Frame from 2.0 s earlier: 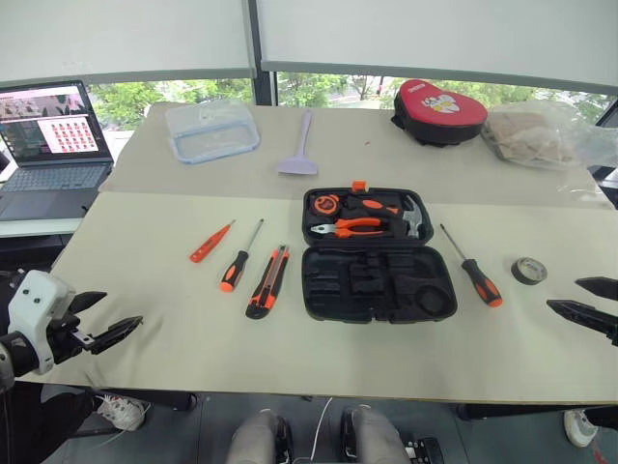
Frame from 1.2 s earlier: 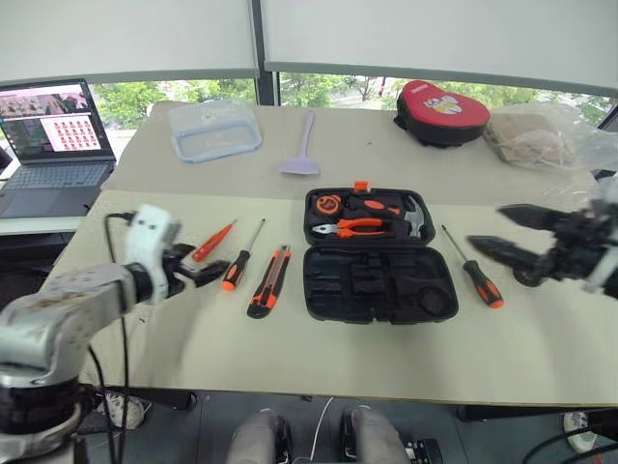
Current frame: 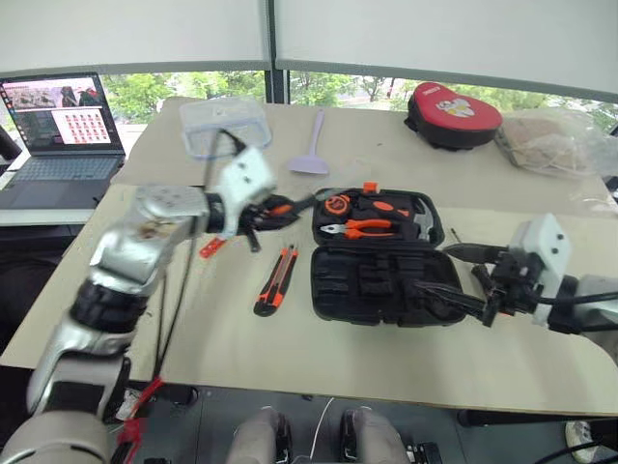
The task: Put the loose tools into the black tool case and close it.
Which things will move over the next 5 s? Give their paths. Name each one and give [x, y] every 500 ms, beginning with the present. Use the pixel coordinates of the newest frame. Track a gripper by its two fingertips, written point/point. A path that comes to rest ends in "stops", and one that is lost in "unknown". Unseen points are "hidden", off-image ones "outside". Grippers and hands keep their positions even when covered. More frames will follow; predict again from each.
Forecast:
black and orange screwdriver: [303, 202] [353, 241] [366, 255] stops
black and orange screwdriver: [476, 270] [476, 270] [476, 270] [476, 270] [476, 270] [476, 270] [476, 269] [475, 267] [421, 240] [385, 264] [387, 263]
left gripper: [293, 202]/[298, 217] [332, 239]/[333, 250] [351, 250]/[351, 259] [359, 251]/[357, 260] [366, 251]/[364, 260] [327, 247]/[325, 276] [294, 267]/[292, 309] [295, 273]/[294, 319] [287, 271]/[288, 315] [286, 276]/[286, 321] [284, 270]/[284, 316]
right gripper: [441, 249]/[413, 284] [454, 256]/[426, 291] [456, 255]/[427, 289] [455, 259]/[425, 293] [454, 263]/[424, 297] [514, 273]/[478, 294] [535, 283]/[499, 292] [502, 284]/[482, 288] [449, 247]/[445, 263] [408, 258]/[408, 275] [399, 251]/[399, 267]

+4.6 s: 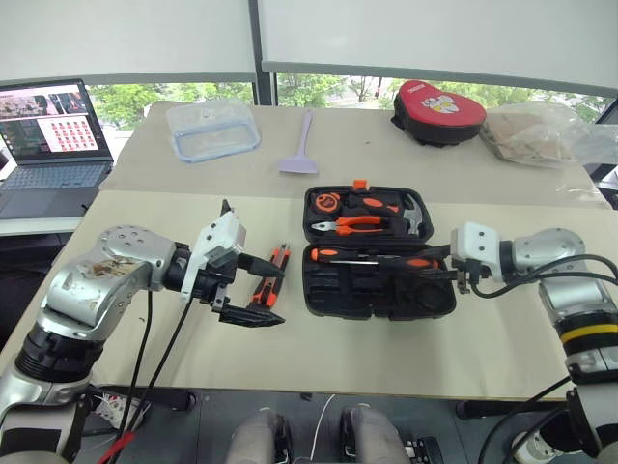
orange voltage tester pen: hidden hidden hidden hidden hidden hidden [214, 241] [214, 241] [215, 240] [233, 238] [306, 246]
left gripper: [285, 276]/[285, 321] [283, 269]/[284, 315] [282, 263]/[283, 309] [283, 260]/[285, 305] [282, 258]/[285, 303] [274, 255]/[278, 297] [260, 250]/[267, 290] [150, 281]/[182, 301] [194, 229]/[217, 246] [231, 233]/[239, 243] [302, 240]/[305, 252]
right gripper: [406, 256]/[406, 273] [397, 250]/[397, 265] [390, 248]/[390, 261] [382, 260]/[382, 268] [375, 260]/[375, 266] [376, 253]/[376, 259] [380, 248]/[380, 256] [399, 219]/[387, 266] [393, 228]/[380, 272] [396, 235]/[382, 279] [431, 258]/[412, 299]

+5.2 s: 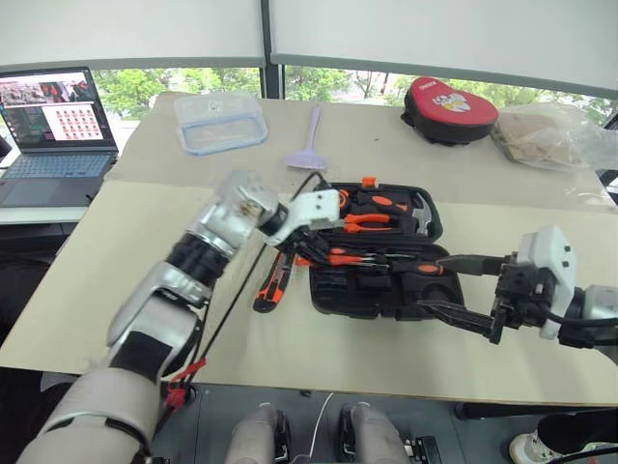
orange voltage tester pen: [334, 260] [349, 270] [355, 273] stops
left gripper: [328, 254]/[329, 265] [344, 265]/[344, 275] [354, 265]/[353, 274] [357, 257]/[356, 263] [354, 251]/[352, 255] [350, 259]/[348, 263] [355, 253]/[353, 257] [357, 260]/[355, 264] [351, 272]/[350, 276] [353, 269]/[351, 273] [357, 264]/[355, 268]

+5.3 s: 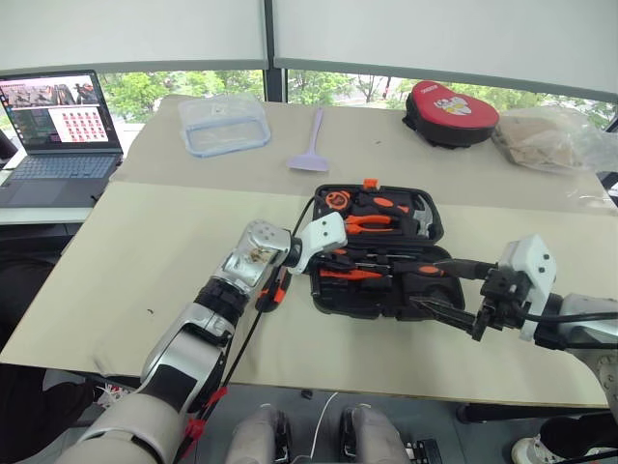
orange and black utility knife: [271, 281] [271, 281] [271, 281] [271, 281] [273, 271] [289, 244] [345, 275] [372, 295] stops
left gripper: [357, 265]/[355, 269] [306, 260]/[316, 272] [241, 254]/[267, 276] [272, 279]/[292, 290] [266, 272]/[279, 282] [276, 238]/[280, 260] [331, 266]/[329, 286] [359, 284]/[353, 305] [372, 282]/[367, 296] [377, 290]/[373, 294] [380, 293]/[376, 296]
right gripper: [433, 264]/[409, 298] [422, 259]/[405, 298] [408, 253]/[399, 299] [401, 260]/[389, 308] [408, 258]/[391, 304] [443, 273]/[422, 313] [443, 278]/[423, 320] stops

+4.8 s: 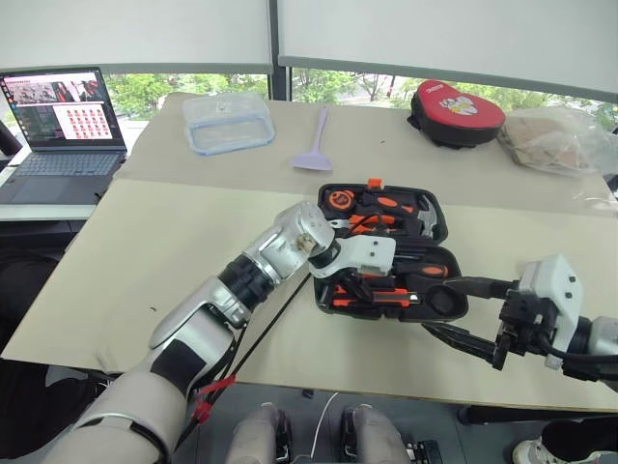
roll of black tape: hidden hidden hidden [530, 272] [530, 272] [530, 272] [493, 275] [456, 278] [440, 293] [441, 299] [440, 306]
left gripper: [373, 297]/[369, 301] [392, 287]/[388, 290] [396, 296]/[392, 300] [375, 256]/[373, 267] [289, 247]/[283, 293] [287, 259]/[285, 310] [289, 264]/[286, 316] [292, 269]/[287, 322] [293, 266]/[288, 318] [285, 249]/[292, 291] [285, 257]/[292, 276]
right gripper: [443, 281]/[421, 325] [443, 281]/[421, 325] [442, 288]/[420, 328] [483, 283]/[452, 316] [547, 274]/[514, 299] [532, 269]/[501, 288] [494, 275]/[474, 291] [457, 282]/[447, 293] [437, 292]/[436, 309] [462, 259]/[454, 285] [468, 263]/[460, 277]

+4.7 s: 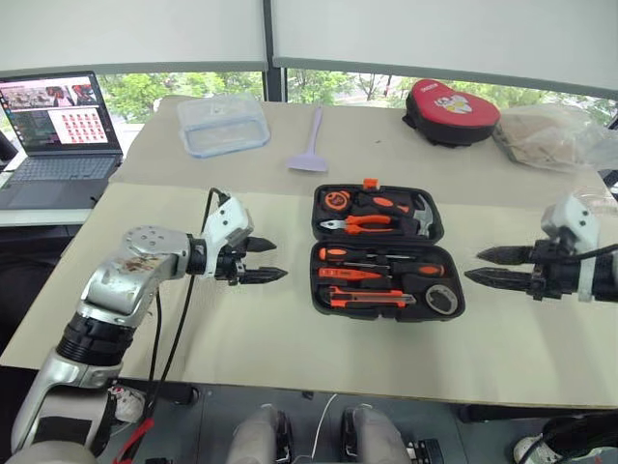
black and orange screwdriver: [367, 255] [362, 264] [358, 275] [356, 293] [356, 293] [356, 293] [352, 279] [345, 257] [342, 257] [339, 270] hidden
black and orange screwdriver: [394, 268] [392, 277] [390, 289] [388, 309] [388, 309] [388, 309] [383, 293] [376, 268] [372, 269] [368, 283] hidden
orange voltage tester pen: [352, 275] [349, 284] [345, 296] [340, 315] [340, 315] [340, 315] [337, 300] [332, 276] [329, 276] [321, 291] [316, 293]
orange and black utility knife: [369, 298] [364, 308] [358, 323] [354, 345] [354, 345] [354, 345] [351, 327] [347, 300] [342, 301] [332, 317] [325, 319]
roll of black tape: [441, 300] [439, 311] [437, 326] [437, 352] [437, 352] [437, 352] [432, 331] [423, 299] [418, 301] [408, 322] [403, 327]
black tool case: [380, 255] [378, 263] [377, 274] [375, 293] [375, 293] [375, 293] [370, 273] [365, 241] [365, 239] [360, 270] [359, 297]
left gripper: [277, 246]/[288, 273] [289, 265]/[294, 279] [298, 285]/[298, 290] [287, 292]/[291, 298] [278, 222]/[296, 232] [305, 227]/[308, 234] [305, 214]/[304, 220] [296, 191]/[295, 198] [291, 191]/[291, 197] [272, 230]/[278, 240] [241, 254]/[255, 269]
right gripper: [476, 255]/[463, 274] [463, 269]/[458, 279] [452, 286]/[453, 290] [462, 296]/[457, 303] [483, 231]/[459, 245] [442, 236]/[436, 244] [430, 217]/[429, 224] [430, 187]/[430, 194] [439, 190]/[438, 197] [446, 241]/[438, 250] [441, 319]/[431, 331]

